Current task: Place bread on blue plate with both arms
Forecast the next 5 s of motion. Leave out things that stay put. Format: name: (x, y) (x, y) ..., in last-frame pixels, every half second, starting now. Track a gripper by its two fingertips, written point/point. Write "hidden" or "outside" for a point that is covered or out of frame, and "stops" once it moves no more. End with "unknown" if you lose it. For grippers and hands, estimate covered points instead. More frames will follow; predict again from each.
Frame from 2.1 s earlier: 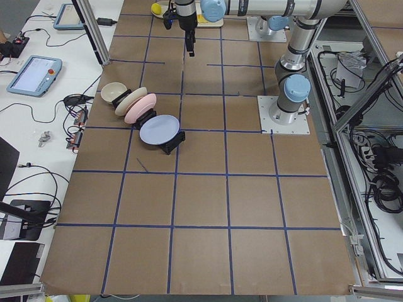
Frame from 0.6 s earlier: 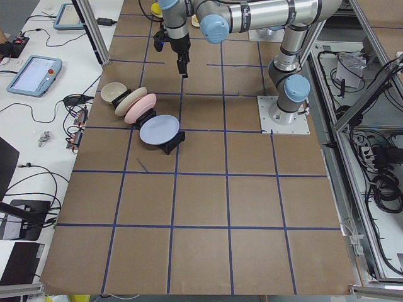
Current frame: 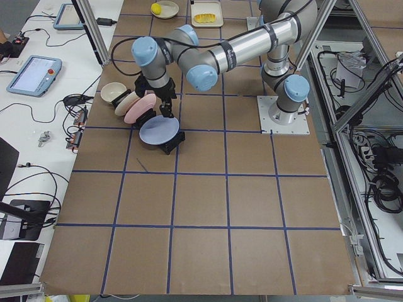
blue plate: (159, 130) (159, 130) (159, 130) (159, 130) hidden hidden hidden (183, 64) (185, 54) (185, 53) (183, 57)
left gripper: (170, 118)/(166, 116) (157, 141)/(152, 139) (146, 157)/(140, 155) (147, 156)/(141, 154) (147, 151)/(143, 150) (148, 146)/(144, 145) (156, 117)/(152, 116) (167, 82)/(162, 82) (172, 66)/(170, 64) stops
right gripper: outside (202, 14)/(201, 10) (208, 20)/(208, 16) (209, 21)/(208, 16) (208, 20)/(208, 16) (208, 20)/(207, 16) (207, 18)/(206, 14) outside outside outside outside

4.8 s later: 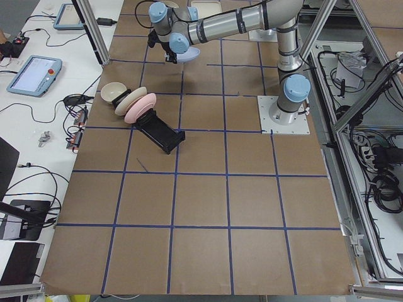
blue plate: (184, 55) (181, 58) (180, 60) stops
yellow bread: hidden hidden hidden hidden hidden (164, 29) (167, 35) (171, 45) (174, 55) (176, 59) (177, 59)
left gripper: (174, 63)/(173, 61) (172, 65)/(170, 63) (170, 65)/(168, 63) (170, 65)/(168, 61) (174, 64)/(171, 59) (180, 62)/(178, 57) (185, 58)/(182, 53) (188, 55)/(185, 49) (191, 51)/(188, 46) stops
right gripper: outside outside outside outside outside (169, 31)/(167, 27) (171, 37)/(170, 33) (174, 47)/(173, 43) (178, 56)/(176, 52) (179, 58)/(177, 54) (179, 54)/(177, 50)

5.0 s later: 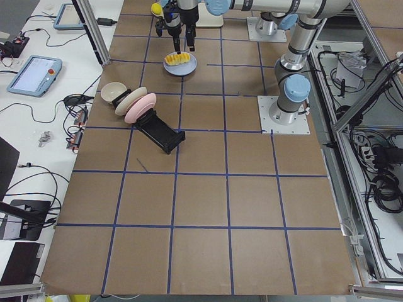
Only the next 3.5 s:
right gripper: (179, 54)/(177, 50) (182, 46)/(180, 42) (185, 38)/(183, 34) (187, 30)/(186, 26) stops

